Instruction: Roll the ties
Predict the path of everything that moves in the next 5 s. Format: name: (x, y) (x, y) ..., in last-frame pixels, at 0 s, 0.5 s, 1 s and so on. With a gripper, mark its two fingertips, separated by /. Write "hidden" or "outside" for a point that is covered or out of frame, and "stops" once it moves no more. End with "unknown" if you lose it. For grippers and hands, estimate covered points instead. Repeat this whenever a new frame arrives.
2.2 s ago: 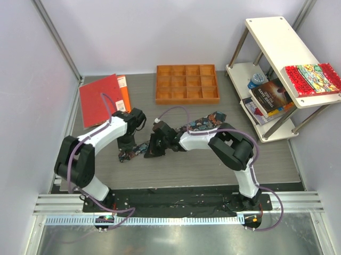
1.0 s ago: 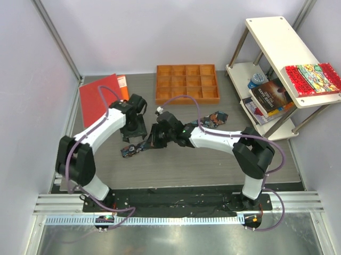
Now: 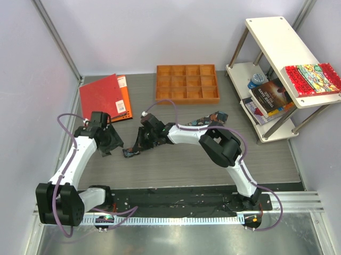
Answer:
dark floral tie: (177, 133) (179, 132) (179, 132) (179, 132) (179, 132) (179, 132) (179, 132) (179, 132) (176, 134) (173, 137) (172, 140)
robot's left gripper: (112, 153)/(122, 146) (117, 155)/(125, 148) (117, 154)/(125, 147) (118, 152)/(125, 145) (121, 156)/(127, 150) (123, 154)/(128, 149) (125, 154)/(129, 150) (126, 150)/(127, 149) (124, 155)/(124, 154) (122, 162)/(123, 161) (118, 158)/(119, 157)
robot's right gripper: (134, 150)/(134, 150) (136, 149)/(136, 149) (137, 148)/(137, 148) (137, 146)/(141, 147) (144, 148)/(148, 149) (145, 150)/(149, 151) (143, 148)/(146, 148) (136, 145)/(139, 146) (136, 148)/(138, 148) (139, 148)/(141, 148) (143, 157)/(145, 157)

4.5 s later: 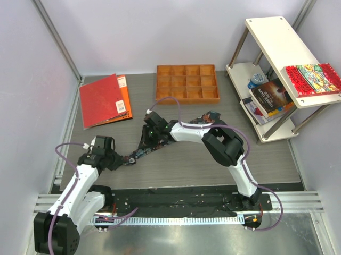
dark floral tie: (173, 137) (172, 140) (172, 142) (171, 142) (169, 142) (168, 142) (168, 142) (168, 141) (169, 140) (168, 141) (166, 141)
robot's left gripper: (122, 162)/(123, 161) (118, 158)/(119, 157) (117, 160)/(118, 159) (116, 159)/(117, 158) (115, 155)/(116, 154) (119, 152)/(120, 151) (117, 148)/(118, 148) (120, 145)/(121, 144) (127, 143)/(128, 142) (131, 144)/(138, 144) (136, 139)/(151, 139)
robot's right gripper: (139, 148)/(141, 148) (143, 157)/(145, 157) (137, 153)/(139, 153) (126, 156)/(127, 156) (122, 155)/(123, 155) (122, 152)/(123, 152) (142, 149)/(143, 149) (146, 153)/(147, 154) (165, 151)/(167, 152) (173, 152)/(174, 153) (171, 145)/(173, 146)

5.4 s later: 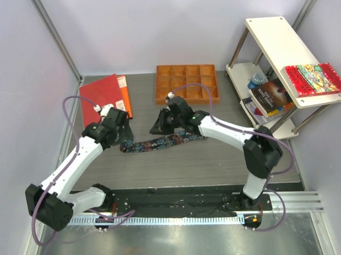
robot's left gripper: (114, 142)/(129, 136) (108, 147)/(123, 139) (111, 148)/(125, 140) (117, 150)/(129, 143) (124, 150)/(132, 145) (127, 148)/(130, 145) (126, 146)/(128, 144) (126, 144)/(128, 143) (123, 142)/(125, 141) (128, 142)/(130, 142) (134, 141)/(136, 141)
robot's right gripper: (150, 132)/(152, 133) (125, 141)/(126, 141) (136, 147)/(136, 147) (137, 145)/(137, 146) (137, 145)/(138, 145) (137, 144)/(138, 145) (139, 141)/(139, 141) (134, 145)/(135, 145) (128, 143)/(128, 143) (134, 145)/(135, 146) (155, 136)/(155, 136)

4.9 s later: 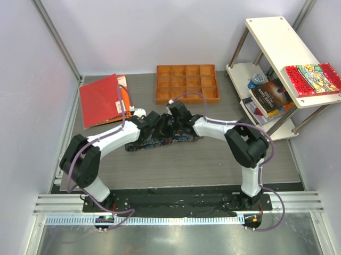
dark floral tie: (165, 140) (167, 139) (168, 138) (168, 138) (170, 138) (171, 138) (172, 138) (174, 139) (170, 140) (162, 142) (157, 142)
robot's left gripper: (133, 142)/(135, 142) (140, 142)/(149, 143) (139, 138)/(155, 137) (115, 149)/(129, 142) (121, 149)/(133, 142) (130, 148)/(140, 142) (135, 146)/(143, 141) (141, 142)/(143, 141) (135, 141)/(137, 141) (128, 140)/(130, 140) (125, 136)/(127, 136)
robot's right gripper: (150, 137)/(152, 137) (167, 139)/(168, 139) (160, 133)/(161, 134) (136, 136)/(137, 136) (146, 142)/(146, 142) (146, 141)/(147, 142) (146, 142)/(147, 142) (147, 141)/(147, 142) (148, 138)/(148, 138) (161, 146)/(161, 146) (171, 144)/(171, 144)

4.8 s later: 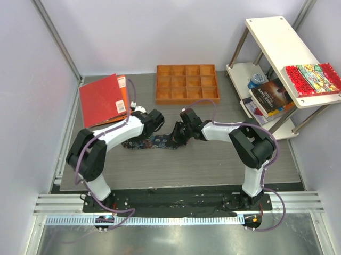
robot's left gripper: (125, 138)/(126, 138) (129, 136)/(130, 137) (139, 140)/(143, 142) (144, 139)/(154, 144) (135, 132)/(152, 133) (119, 146)/(133, 139) (125, 145)/(137, 138) (129, 145)/(138, 139) (134, 144)/(140, 140) (134, 141)/(137, 140) (129, 140)/(134, 139)
robot's right gripper: (166, 144)/(167, 145) (180, 142)/(180, 143) (184, 138)/(184, 138) (186, 139)/(186, 139) (171, 129)/(171, 129) (144, 137)/(144, 137) (147, 140)/(147, 140) (148, 140)/(148, 140) (148, 140)/(148, 140) (150, 140)/(151, 140) (173, 139)/(173, 139)

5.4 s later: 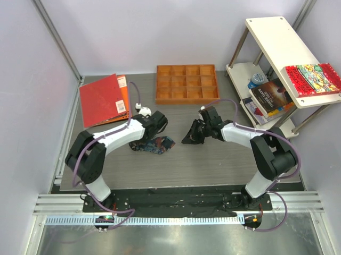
robot's left gripper: (131, 139)/(135, 139) (139, 140)/(143, 141) (147, 142)/(155, 147) (151, 138)/(168, 143) (139, 165)/(139, 165) (142, 163)/(142, 163) (148, 151)/(148, 151) (148, 146)/(148, 146) (136, 158)/(148, 153) (135, 161)/(145, 151) (136, 155)/(144, 144)
robot's right gripper: (183, 142)/(183, 142) (187, 140)/(187, 141) (191, 139)/(191, 139) (188, 129)/(189, 130) (164, 117)/(166, 118) (147, 123)/(150, 124) (146, 136)/(150, 137) (147, 136)/(151, 137) (152, 127)/(155, 129) (153, 123)/(157, 124) (146, 129)/(149, 130)

